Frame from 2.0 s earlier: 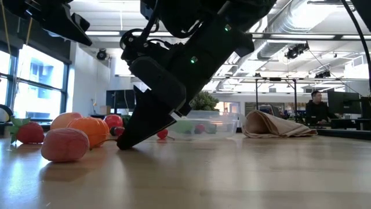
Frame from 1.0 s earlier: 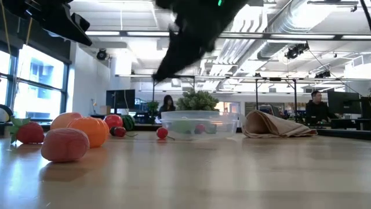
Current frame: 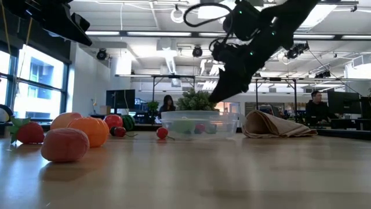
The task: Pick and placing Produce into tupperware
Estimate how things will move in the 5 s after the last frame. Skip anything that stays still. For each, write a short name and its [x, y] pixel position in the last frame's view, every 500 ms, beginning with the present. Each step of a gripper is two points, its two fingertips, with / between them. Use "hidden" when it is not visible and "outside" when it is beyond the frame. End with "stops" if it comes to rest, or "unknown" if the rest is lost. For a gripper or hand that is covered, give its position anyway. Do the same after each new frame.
dark red toy cherry with stem: [213, 99] [215, 114] [214, 122] [213, 124] [210, 128] stops
robot's right gripper: [209, 100]/[211, 101] [213, 118]/[214, 119] [213, 122]/[214, 123] [213, 122]/[214, 123] [210, 121]/[213, 121] [185, 47]/[185, 54] outside [179, 77]/[177, 81] [103, 132]/[111, 133] [70, 141]/[86, 137] [65, 132]/[83, 131]

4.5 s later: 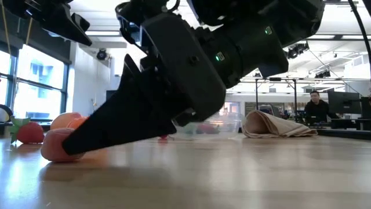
pinkish-red toy potato: [65, 145] [65, 145] [65, 145] [66, 145] [66, 145] [67, 144] [68, 144] [69, 144] [79, 138] [144, 42] [190, 48]
robot's right gripper: [70, 141]/[86, 137] [65, 132]/[83, 131] [65, 131]/[82, 130] [42, 150]/[66, 144] [45, 167]/[68, 155] [53, 170]/[72, 162] [54, 172]/[73, 163] [59, 171]/[72, 165] [60, 158]/[72, 153] [129, 34]/[132, 38] [181, 30]/[183, 33]

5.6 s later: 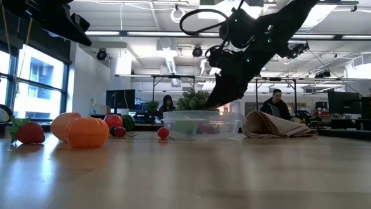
pinkish-red toy potato: [213, 103] [217, 122] [216, 125] [220, 128] [226, 129] stops
robot's left gripper: [90, 44]/[90, 44] [90, 44]/[90, 44] [90, 44]/[90, 44] [90, 44]/[90, 44] [90, 44]/[90, 44] [90, 44]/[90, 44] [90, 44]/[90, 44] [90, 44]/[90, 44] [90, 44]/[90, 44] [90, 44]/[90, 44] [100, 24]/[100, 23]
robot's right gripper: [206, 106]/[207, 108] [209, 124]/[210, 125] [207, 122]/[208, 123] [206, 122]/[209, 123] [208, 73]/[210, 78] [259, 40]/[258, 48] [281, 44]/[280, 46] [274, 44]/[272, 46] [276, 41]/[276, 42] stops

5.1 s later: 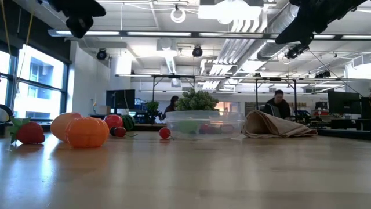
robot's left gripper: [106, 14]/[105, 13] outside [104, 11]/[104, 9] [87, 81]/[86, 80] [93, 101]/[78, 98] [103, 100]/[79, 93] [100, 120]/[72, 118] [99, 139]/[70, 145] [101, 139]/[75, 144] [99, 139]/[78, 144] [100, 139]/[80, 143]

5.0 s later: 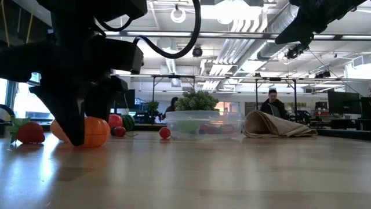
orange toy pumpkin: [89, 132] [91, 130] [101, 122] [137, 127] [173, 131] [209, 135] stops
robot's left gripper: [100, 139]/[80, 143] [100, 139]/[81, 143] [113, 129]/[96, 132] [195, 40]/[193, 35] [186, 61]/[184, 56] [181, 79]/[176, 71] [211, 56]/[198, 39] [204, 99]/[193, 89] [198, 117]/[193, 115] [205, 126]/[199, 123] [216, 131]/[212, 128]

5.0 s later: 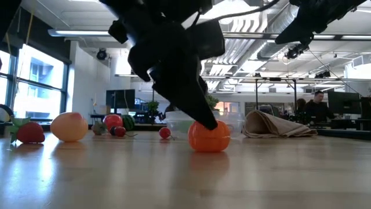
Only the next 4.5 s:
orange toy pumpkin: [209, 136] [208, 136] [208, 135] [208, 135] [208, 135] [208, 135] [209, 135] [209, 135] [214, 119] [224, 77]
robot's left gripper: [216, 131]/[212, 128] [217, 141]/[213, 141] [213, 146]/[208, 147] [213, 146]/[207, 147] [213, 146]/[208, 147] [213, 145]/[209, 147] [213, 145]/[209, 147] [213, 145]/[210, 147] [220, 137]/[218, 139] [230, 84]/[229, 82]

